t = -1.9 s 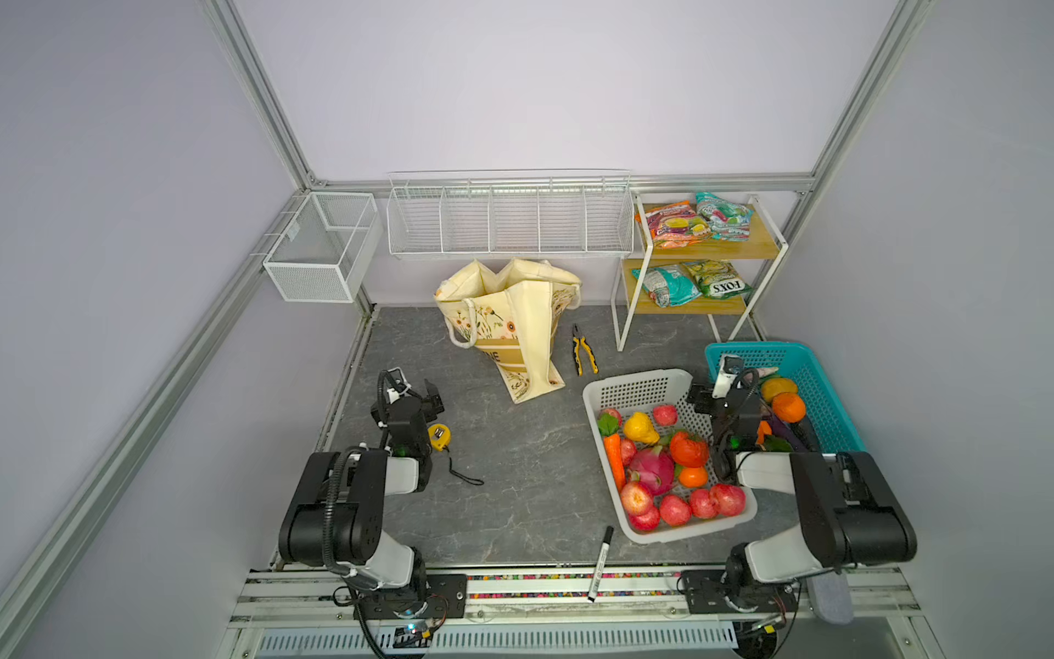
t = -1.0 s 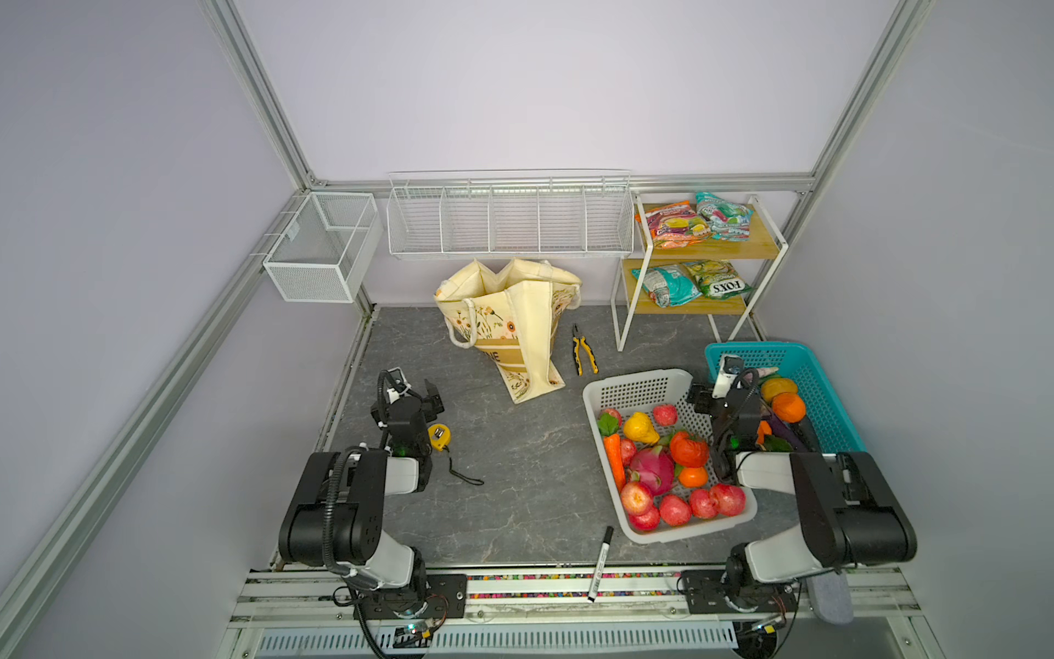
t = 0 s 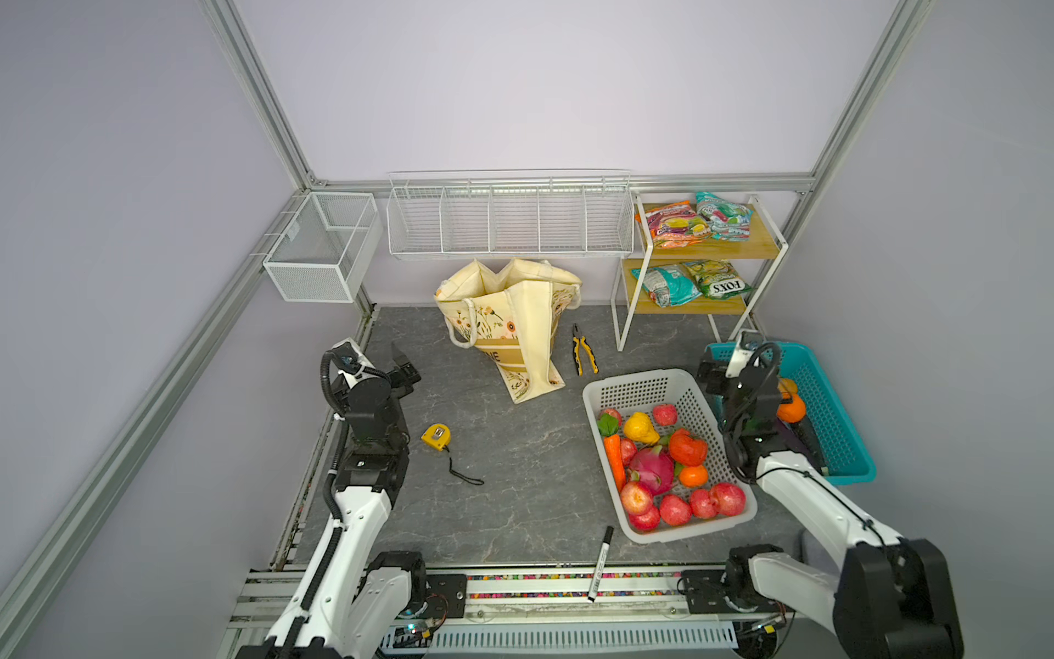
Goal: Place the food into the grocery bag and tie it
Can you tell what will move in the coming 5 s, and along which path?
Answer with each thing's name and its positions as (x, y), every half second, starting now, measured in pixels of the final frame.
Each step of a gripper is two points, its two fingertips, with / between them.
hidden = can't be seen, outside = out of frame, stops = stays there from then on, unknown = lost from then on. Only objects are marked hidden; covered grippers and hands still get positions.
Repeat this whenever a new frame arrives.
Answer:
cream grocery bag: (512, 320) (512, 320) (512, 320) (512, 320) (512, 320) (512, 320) (512, 320) (512, 320) (509, 327) (505, 360) (505, 377)
white basket of produce: (665, 456) (665, 456) (665, 456) (665, 456) (665, 453) (666, 434) (667, 423) stops
large red tomato: (688, 448) (688, 448) (688, 448) hidden (688, 445) (687, 427) (687, 417) stops
red apple: (726, 499) (726, 499) (726, 499) (726, 499) (726, 495) (725, 476) (725, 465) stops
left gripper: (372, 351)/(395, 344) (387, 386)/(405, 386) (409, 412)/(422, 421) (419, 416)/(430, 430) (427, 397)/(438, 416) (428, 349)/(440, 370) (429, 306)/(442, 329) (438, 294)/(446, 308) (444, 307)/(447, 313) (450, 353)/(451, 358) (454, 379)/(456, 384)
right gripper: (703, 354)/(723, 349) (672, 390)/(683, 378) (631, 437)/(634, 419) (596, 462)/(594, 441) (588, 452)/(584, 434) (590, 430)/(586, 413) (590, 411)/(587, 394) (595, 399)/(591, 379) (603, 395)/(600, 373) (602, 383)/(602, 359) (564, 351)/(566, 332)

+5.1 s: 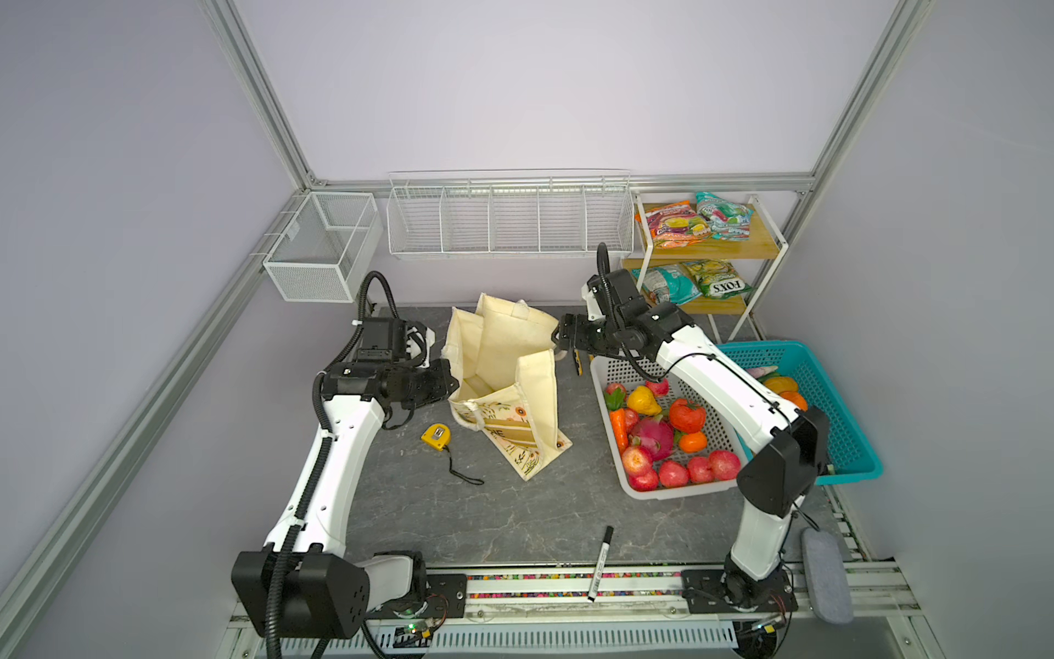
cream grocery bag: (506, 379) (506, 381) (508, 376) (527, 379) (531, 387) (524, 384) (526, 402) (536, 437) (536, 441) (533, 436) (530, 431)
left gripper: (455, 382)/(456, 387) (455, 386)/(456, 390) (444, 382)/(446, 387) (441, 382)/(443, 387) (441, 386)/(443, 391) (437, 382)/(439, 387) (438, 399)/(439, 404) (454, 419)/(455, 424) stops
right gripper: (555, 344)/(557, 326) (543, 333)/(545, 321) (561, 341)/(562, 333) (606, 373)/(606, 366) (615, 389)/(615, 382) (604, 385)/(604, 379) (606, 396)/(606, 389) (604, 420)/(604, 413) stops

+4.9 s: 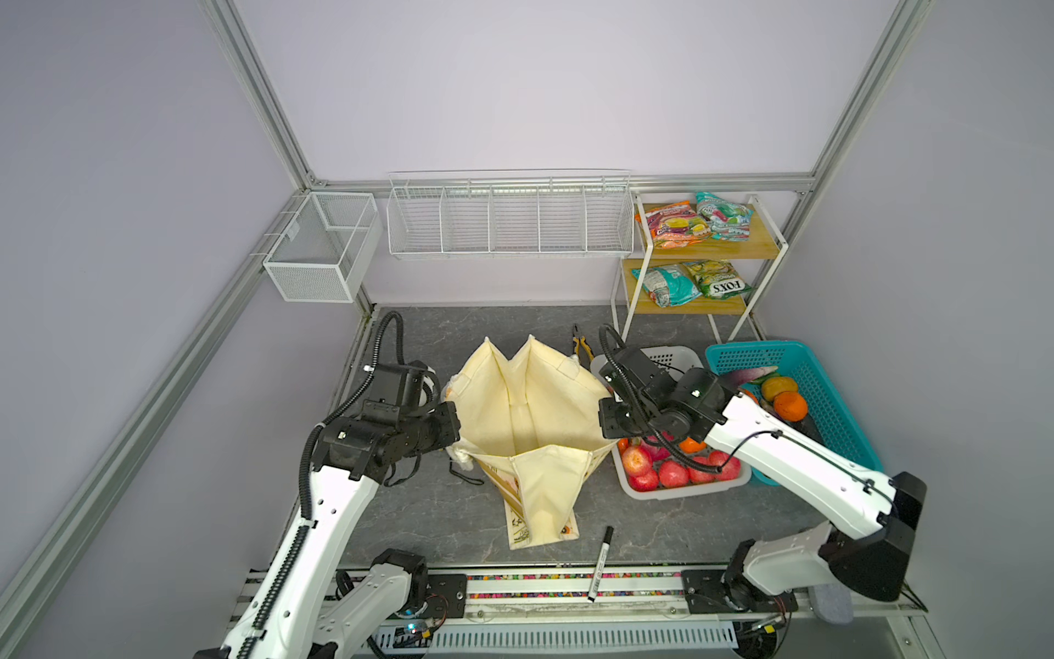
large red tomato: hidden hidden hidden hidden (687, 417) (687, 417) (687, 417) (687, 417) (668, 409) (649, 400) (608, 372)
right gripper: (601, 423)/(601, 417) (594, 419)/(591, 402) (607, 421)/(603, 397) (651, 432)/(650, 407) (673, 428)/(675, 404) (670, 420)/(681, 401) (668, 417)/(686, 403) (669, 415)/(692, 404) (655, 414)/(668, 395) (642, 412)/(645, 387) (602, 390)/(610, 359)

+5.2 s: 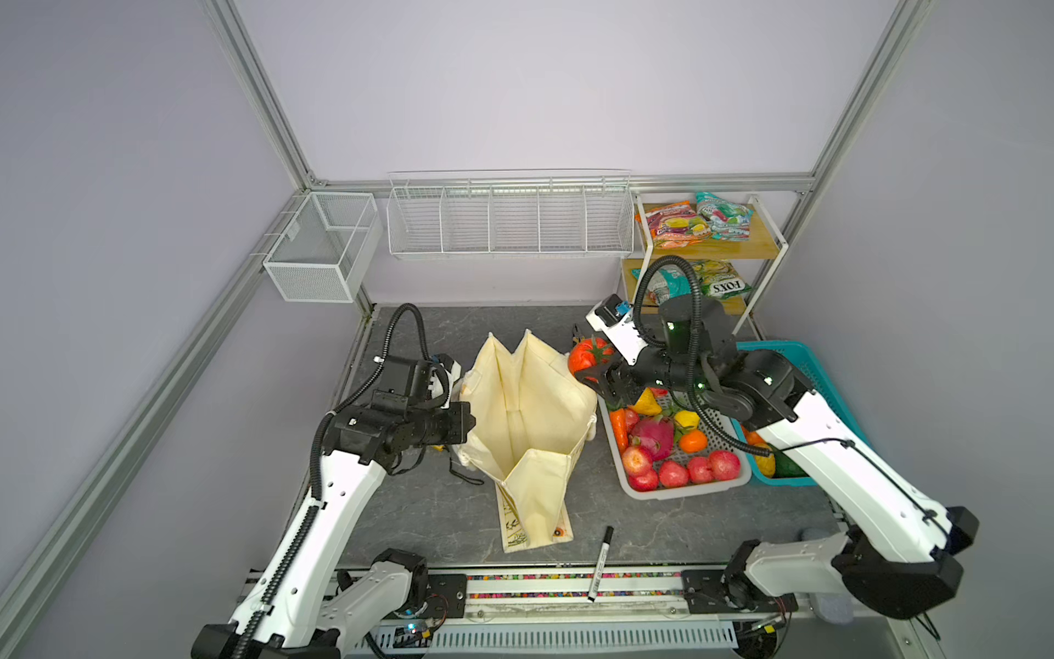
large red tomato: (590, 359) (538, 366) (520, 374) (518, 397) (517, 418) (516, 428) stops
right gripper: (583, 379)/(595, 346) (531, 386)/(546, 352) (514, 392)/(530, 361) (513, 413)/(528, 384) (512, 433)/(525, 405) (511, 442)/(525, 415) (509, 445)/(522, 412) (509, 415)/(516, 394) (555, 371)/(548, 354) (670, 386)/(667, 360) (701, 417)/(701, 391)

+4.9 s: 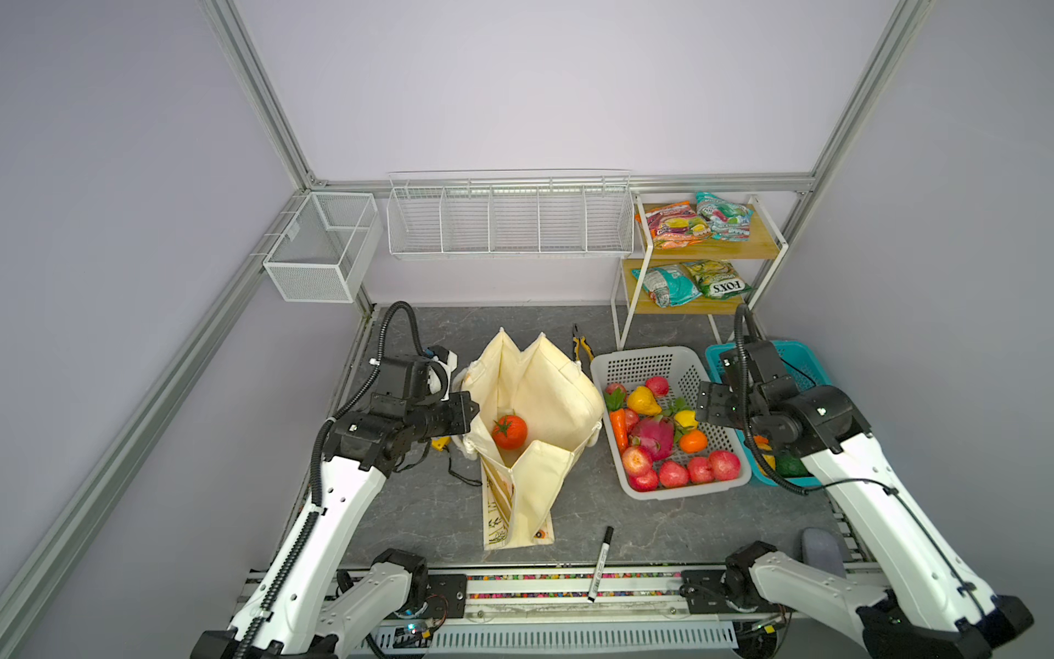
red apple: (725, 465) (725, 465) (725, 465) (724, 465) (716, 466) (703, 466) (703, 464) (703, 462) (708, 459) (690, 433) (610, 397)
right gripper: (700, 414)/(700, 387) (705, 443)/(705, 418) (701, 448)/(708, 430) (696, 453)/(712, 441) (695, 458)/(718, 451) (685, 461)/(715, 456) (684, 462)/(715, 456) (686, 463)/(716, 456) (691, 459)/(721, 453) (676, 429)/(703, 424) (596, 401)/(618, 386)

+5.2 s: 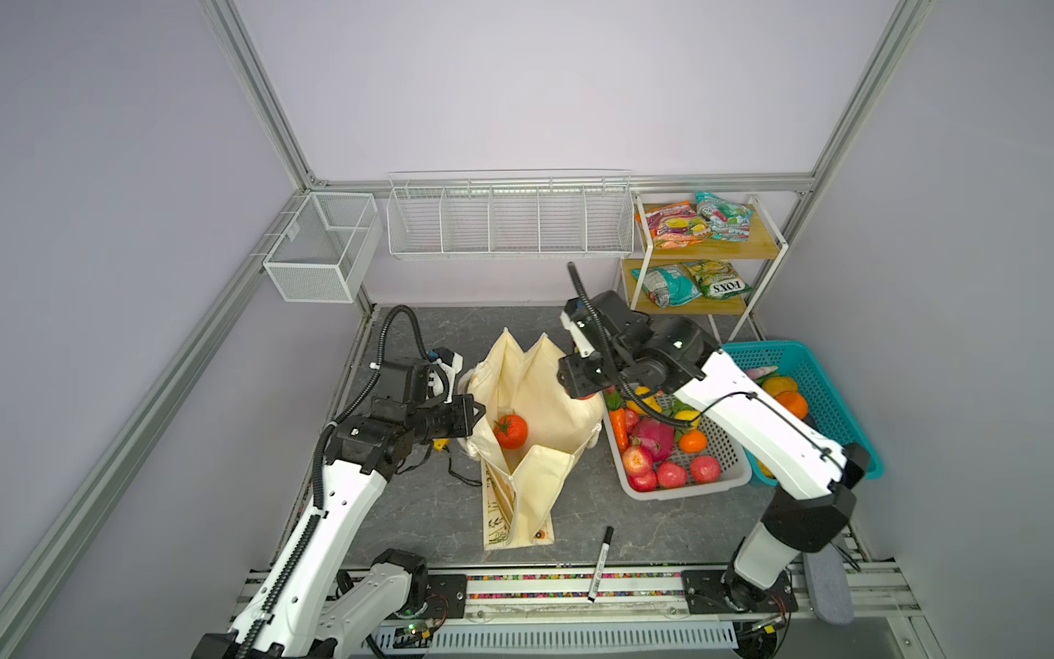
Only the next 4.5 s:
red apple: (583, 386) (527, 411) (524, 441) (520, 453) (517, 460) hidden hidden hidden hidden hidden
right gripper: (570, 392)/(590, 374) (512, 416)/(535, 401) (511, 445)/(533, 431) (509, 454)/(530, 440) (510, 444)/(524, 426) (536, 412)/(533, 392) (593, 400)/(590, 377) (639, 399)/(639, 375) (640, 410)/(644, 387) (628, 441)/(635, 416)

